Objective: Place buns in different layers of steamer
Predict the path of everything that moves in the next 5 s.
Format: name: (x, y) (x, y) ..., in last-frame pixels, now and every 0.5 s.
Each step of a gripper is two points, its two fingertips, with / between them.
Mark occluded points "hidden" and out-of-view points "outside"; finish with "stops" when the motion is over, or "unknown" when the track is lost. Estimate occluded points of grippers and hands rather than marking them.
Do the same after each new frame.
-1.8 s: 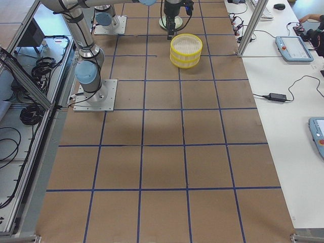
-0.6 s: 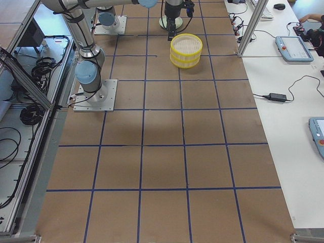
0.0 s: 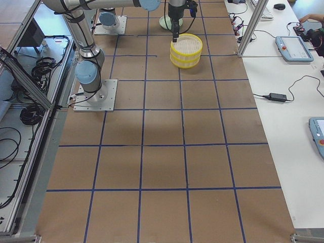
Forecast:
yellow steamer layer: (186, 47) (186, 47) (186, 47) (186, 47) (186, 47) (185, 50) (185, 53) (184, 58) (184, 64) (184, 70) (189, 55)
robot's left gripper: (174, 11)/(173, 17) (178, 16)/(177, 22) (179, 19)/(178, 24) (180, 19)/(180, 20) (182, 7)/(182, 8) (185, 3)/(185, 4) (187, 10)/(187, 10) (193, 31)/(193, 32) (193, 34)/(193, 37) (193, 22)/(193, 27) (180, 13)/(179, 18)
robot's right gripper: (173, 31)/(174, 42) (186, 37)/(187, 46) (187, 41)/(187, 50) (186, 50)/(186, 59) (187, 54)/(187, 59) (187, 54)/(187, 55) (183, 56)/(183, 57) (184, 77)/(184, 78) (182, 92)/(182, 93) (183, 85)/(183, 86) (187, 64)/(187, 65)

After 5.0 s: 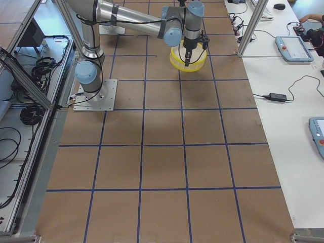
yellow steamer layer: (188, 56) (192, 45) (190, 45) stops
brown bun: hidden hidden hidden hidden hidden hidden hidden (190, 20) (190, 24) (189, 31) (186, 34)
robot's left gripper: (181, 13)/(181, 19) (170, 10)/(170, 15) (171, 12)/(171, 17) (173, 16)/(173, 21) (173, 19)/(173, 21) (180, 10)/(180, 11) outside (187, 11)/(187, 12) (191, 27)/(191, 28) (192, 26)/(191, 29) (193, 18)/(191, 23)
robot's right gripper: (187, 65)/(187, 66) (191, 53)/(190, 54) (187, 53)/(187, 54) (187, 54)/(187, 55) (187, 55)/(187, 56) (187, 55)/(186, 56) (189, 48)/(188, 56) (185, 37)/(183, 47) (170, 26)/(170, 37) (173, 31)/(173, 41) (174, 31)/(174, 41)

